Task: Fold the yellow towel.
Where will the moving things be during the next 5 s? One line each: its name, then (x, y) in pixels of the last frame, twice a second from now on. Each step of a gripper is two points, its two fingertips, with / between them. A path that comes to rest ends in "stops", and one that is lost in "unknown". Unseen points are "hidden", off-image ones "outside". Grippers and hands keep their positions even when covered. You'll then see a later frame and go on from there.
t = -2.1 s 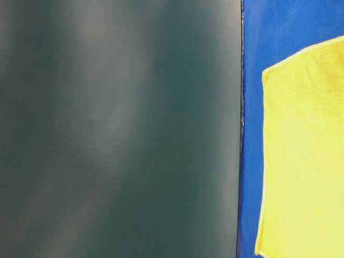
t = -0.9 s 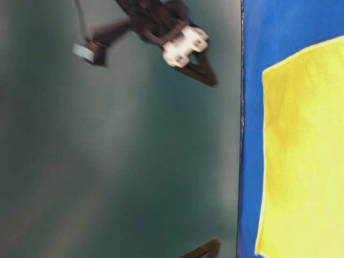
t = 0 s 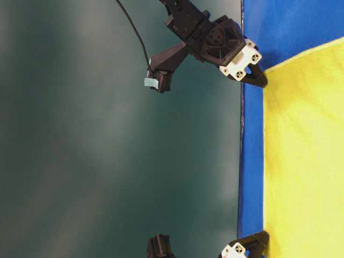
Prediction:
yellow towel: (305, 154) (302, 154) (294, 155) (303, 151) (319, 142) (320, 145) (321, 146) (321, 147) (322, 148) (316, 149) (299, 150)
left gripper: (268, 234)/(266, 232) (254, 231)/(252, 229) (238, 233)/(235, 230) outside outside outside outside outside outside outside outside
right gripper: (264, 87)/(267, 83) (256, 84)/(259, 81) (245, 79)/(248, 76) (258, 68)/(261, 64) (290, 62)/(294, 58) (277, 59)/(290, 53) (265, 62)/(278, 57) (299, 65)/(303, 61) (309, 67)/(312, 63) (294, 65)/(297, 61) (258, 62)/(261, 58)

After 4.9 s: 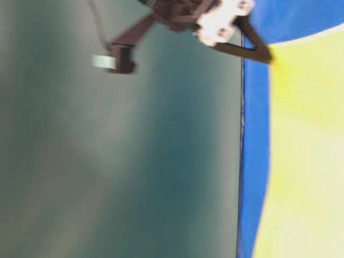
yellow towel: (306, 150) (278, 150) (244, 166) (248, 127) (258, 61) (275, 23) (304, 44) (304, 68) (305, 81) (307, 87) (309, 91)
left gripper: outside outside (185, 251)/(181, 248) (184, 128)/(178, 124) (198, 59)/(192, 55) outside (322, 19)/(316, 17) (336, 63)/(328, 61) (291, 122)/(283, 120) (204, 192)/(196, 189) (134, 250)/(127, 246)
right gripper: (269, 63)/(272, 59) (222, 58)/(225, 54) (190, 79)/(192, 76) (180, 111)/(182, 107) (183, 113)/(185, 110) outside (226, 93)/(229, 90) (230, 112)/(233, 109) (210, 98)/(213, 94) (172, 59)/(176, 55) (142, 25)/(147, 22)

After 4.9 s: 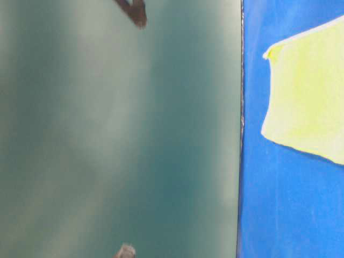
yellow towel: (309, 91) (309, 91) (309, 91) (309, 91) (309, 92) (309, 93) (303, 94) (286, 94) (286, 91) (315, 85) (317, 87)
left gripper: (133, 249)/(126, 245) (140, 254)/(132, 251) (159, 224)/(152, 219) (221, 160)/(215, 155) (256, 133)/(252, 129) (269, 132)/(266, 129) (261, 133)/(259, 130) (230, 133)/(227, 130) (241, 140)/(237, 136) (323, 145)/(319, 141) (343, 149)/(340, 145)
right gripper: (141, 28)/(145, 24) (147, 14)/(153, 11) (167, 16)/(173, 14) (232, 50)/(237, 46) (265, 66)/(269, 62) (271, 68)/(275, 64) (262, 70)/(265, 66) (229, 67)/(232, 63) (226, 56)/(229, 52) (286, 42)/(291, 37) (321, 41)/(326, 35)

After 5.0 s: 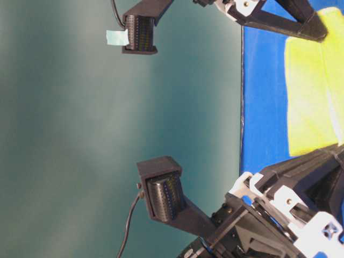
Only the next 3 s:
left gripper: (343, 149)/(341, 145) (343, 170)/(330, 160) (273, 212)/(259, 202) (170, 255)/(163, 250) outside outside outside
right gripper: (321, 41)/(326, 35) (314, 33)/(329, 25) (310, 28)/(331, 19) outside outside outside outside

